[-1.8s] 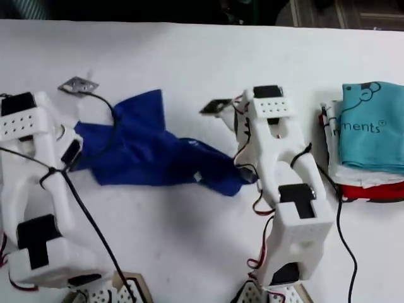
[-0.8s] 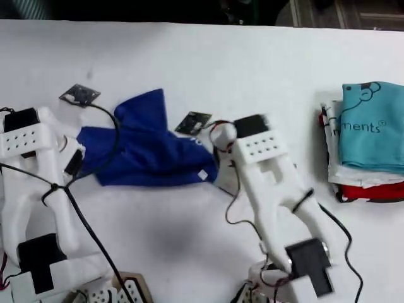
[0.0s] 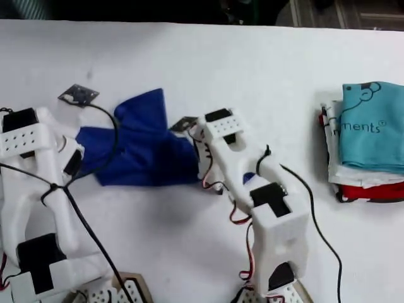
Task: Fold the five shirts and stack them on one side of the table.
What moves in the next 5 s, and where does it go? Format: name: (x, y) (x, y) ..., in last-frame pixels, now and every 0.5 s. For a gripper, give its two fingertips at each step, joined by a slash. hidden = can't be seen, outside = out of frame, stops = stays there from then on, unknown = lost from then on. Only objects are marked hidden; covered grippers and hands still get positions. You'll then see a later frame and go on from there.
blue shirt with white print: (158, 150) (164, 149) (170, 148) (175, 146) (186, 148) (186, 148) (186, 147) (183, 139) (171, 111) (155, 101) (172, 150)
left gripper: (71, 179)/(57, 166) (76, 180)/(60, 168) (81, 182)/(63, 169) (86, 184)/(66, 171) (128, 202)/(110, 183) (151, 203)/(134, 184) (138, 193)/(129, 184) (110, 159)/(107, 155) (80, 116)/(76, 112) outside outside
right gripper: (219, 191)/(231, 181) (241, 174)/(250, 166) (262, 157)/(268, 151) (283, 140)/(287, 136) (290, 142)/(293, 138) (290, 143)/(293, 140) (290, 142)/(293, 138) (291, 123)/(295, 119) (306, 76)/(311, 72) (350, 44)/(355, 39) (387, 101)/(395, 95)

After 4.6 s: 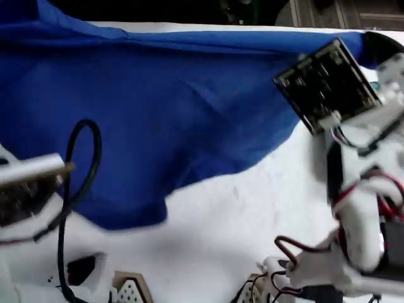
blue shirt with white print: (153, 109) (177, 161) (169, 156) (158, 150) (152, 140) (149, 126) (150, 125) (158, 117) (168, 106) (175, 103) (171, 128)
left gripper: outside outside outside (31, 44)/(27, 41) (45, 41)/(40, 39) (53, 21)/(48, 19) (63, 51)/(59, 48) (48, 45)/(44, 43) (27, 27)/(23, 25) (13, 17)/(9, 15) (31, 37)/(27, 35)
right gripper: (362, 43)/(367, 37) (393, 115)/(401, 109) (358, 114)/(365, 108) (303, 107)/(309, 102) (266, 78)/(271, 74) (230, 40)/(235, 36) (215, 47)/(219, 44) (247, 51)/(252, 47) (291, 51)/(296, 46) (321, 55)/(327, 51) (302, 78)/(308, 73)

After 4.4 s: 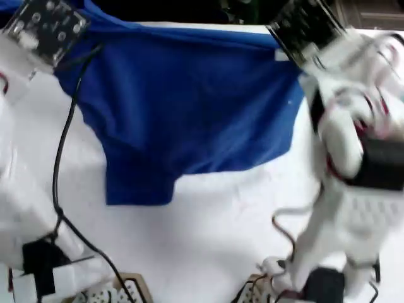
blue shirt with white print: (175, 98) (172, 123) (169, 149) (165, 174) (168, 172) (170, 169) (172, 168) (175, 174) (177, 179) stops
left gripper: (9, 13)/(5, 11) (27, 33)/(23, 31) (45, 53)/(41, 51) (63, 73)/(59, 70) (72, 91)/(68, 88) (81, 109)/(77, 106) (91, 134)/(86, 132) (102, 191)/(97, 188) (111, 236)/(104, 231) (113, 230)/(95, 218) (111, 189)/(92, 177)
right gripper: (325, 51)/(331, 46) (306, 73)/(312, 69) (287, 96)/(292, 92) (268, 118)/(273, 114) (264, 120)/(269, 117) (260, 122)/(264, 119) (258, 128)/(262, 125) (266, 151)/(271, 148) (273, 171)/(279, 167) (275, 171)/(289, 165) (275, 154)/(288, 150)

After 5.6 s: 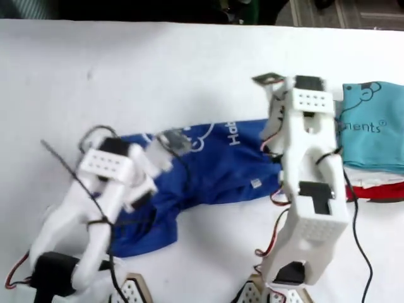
blue shirt with white print: (177, 179) (177, 179) (177, 179) (177, 179) (177, 180) (177, 180) (174, 181) (173, 181) (167, 177) (160, 170) (160, 170)
left gripper: (138, 210)/(121, 198) (164, 244)/(158, 228) (130, 189)/(117, 177) (75, 181)/(62, 173) (20, 172)/(8, 168) outside outside outside outside outside outside
right gripper: (275, 160)/(282, 158) (297, 155)/(303, 154) (293, 150)/(299, 149) (276, 167)/(282, 165) (264, 174)/(270, 171) (199, 191)/(205, 187) (175, 209)/(179, 205) (142, 185)/(147, 181) (112, 160)/(117, 156) (110, 143)/(114, 139) (104, 169)/(109, 165)

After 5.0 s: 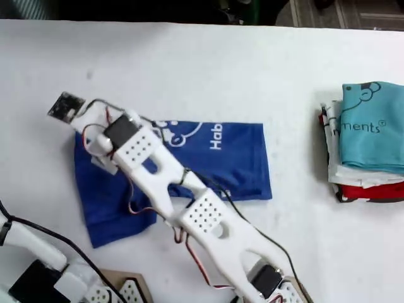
blue shirt with white print: (160, 170) (162, 170) (166, 175) (166, 175) (167, 175) stops
right gripper: (104, 169)/(109, 165) (133, 208)/(137, 204) (136, 208)/(140, 204) (197, 164)/(202, 161) (237, 171)/(242, 168) (259, 177)/(264, 174) (250, 166)/(255, 163) (195, 197)/(200, 192) (138, 244)/(145, 232) (118, 250)/(125, 236) (116, 236)/(120, 230)

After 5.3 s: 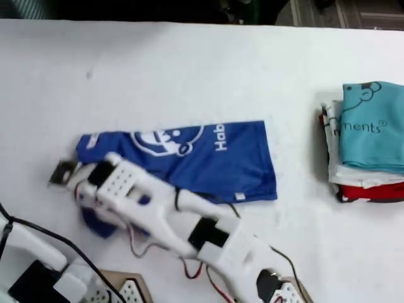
blue shirt with white print: (170, 172) (179, 163) stops
right gripper: (118, 226)/(122, 221) (122, 178)/(127, 174) (123, 169)/(127, 165) (123, 160)/(128, 155) (124, 151)/(128, 146) (125, 160)/(134, 150) (134, 167)/(145, 155) (150, 171)/(158, 161) (183, 168)/(189, 162) (226, 161)/(232, 156) (239, 160)/(246, 156)

